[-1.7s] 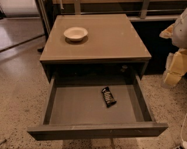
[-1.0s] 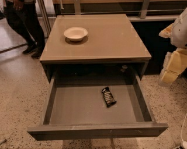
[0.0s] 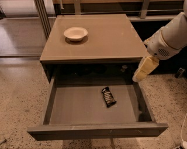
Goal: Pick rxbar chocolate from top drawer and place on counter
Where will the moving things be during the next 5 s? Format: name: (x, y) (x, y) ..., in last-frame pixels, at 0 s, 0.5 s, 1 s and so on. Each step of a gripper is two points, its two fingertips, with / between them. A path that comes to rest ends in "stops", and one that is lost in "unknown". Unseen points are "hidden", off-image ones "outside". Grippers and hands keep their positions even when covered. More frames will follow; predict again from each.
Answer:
robot gripper: (135, 81)/(144, 43) (131, 86)/(141, 49) (123, 93)/(132, 59) (114, 100)/(122, 69) (109, 106)/(118, 77) (109, 107)/(116, 78) (108, 108)/(114, 80) (107, 110)/(113, 81) (107, 110)/(112, 82) (107, 110)/(112, 84) (106, 109)/(112, 86)

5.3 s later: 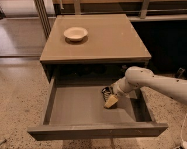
black rxbar chocolate bar: (109, 97) (108, 95) (108, 95) (107, 94) (104, 92) (101, 84) (101, 71) (104, 62) (104, 60) (102, 52) (102, 47)
robot gripper: (106, 107)/(111, 87) (106, 103)/(109, 89) (107, 101)/(109, 91) (107, 101)/(108, 90) (105, 98)/(104, 88) (103, 90)/(100, 79) (104, 77)/(101, 65) (106, 70)/(102, 56) (106, 68)/(103, 54) (105, 60)/(101, 46) (104, 54)/(100, 41)

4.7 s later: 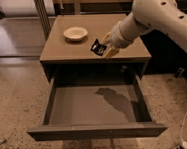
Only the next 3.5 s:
black rxbar chocolate bar: (101, 50) (102, 45) (102, 40) (103, 39) (104, 40) stops
robot gripper: (104, 58)/(100, 44) (104, 52)/(100, 39) (104, 47)/(100, 35) (104, 45)/(102, 33) (105, 46)/(104, 35) stops

